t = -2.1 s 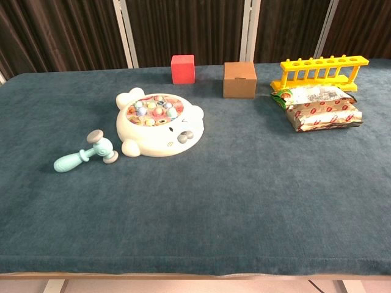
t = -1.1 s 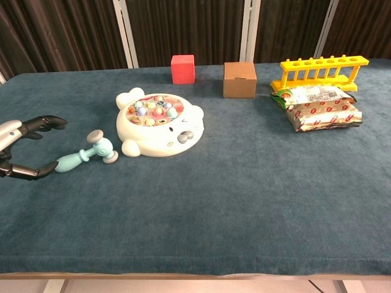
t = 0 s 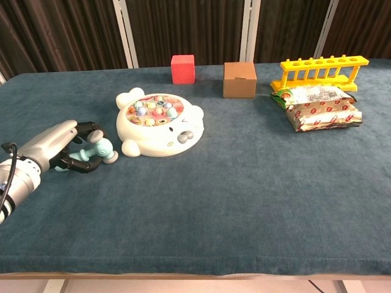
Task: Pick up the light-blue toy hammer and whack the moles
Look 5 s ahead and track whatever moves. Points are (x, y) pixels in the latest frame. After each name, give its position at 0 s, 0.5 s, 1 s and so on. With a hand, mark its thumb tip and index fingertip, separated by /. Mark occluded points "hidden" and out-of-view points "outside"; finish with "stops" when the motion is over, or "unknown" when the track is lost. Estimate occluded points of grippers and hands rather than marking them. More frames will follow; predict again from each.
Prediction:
light-blue toy hammer: (89, 153) (89, 153) (89, 153) (89, 153) (89, 154) (87, 151) (81, 133) (89, 99) (114, 87) (123, 97) (122, 102)
five-fingered robot hand: (101, 159)/(103, 131) (95, 157)/(98, 133) (92, 160)/(95, 136) (93, 160)/(95, 138) (92, 159)/(94, 139) (89, 156)/(92, 137) (84, 138)/(85, 118) (93, 104)/(92, 84) (118, 91)/(119, 72) (127, 100)/(130, 83) (127, 105)/(128, 88)

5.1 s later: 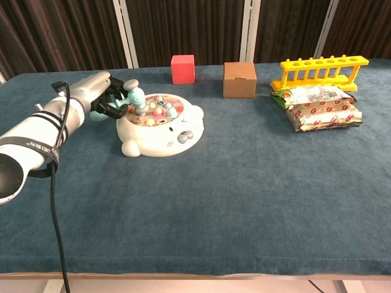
light-blue toy hammer: (122, 103) (131, 101) (138, 99) (123, 108) (103, 129) (92, 148) (90, 154) (87, 155) stops
five-fingered robot hand: (126, 106)/(128, 89) (136, 105)/(138, 88) (143, 103)/(145, 85) (126, 113)/(130, 92) (105, 134)/(110, 113) (94, 153)/(99, 134) (92, 159)/(97, 139) (89, 161)/(97, 138) (88, 161)/(100, 134) (83, 157)/(98, 125) outside

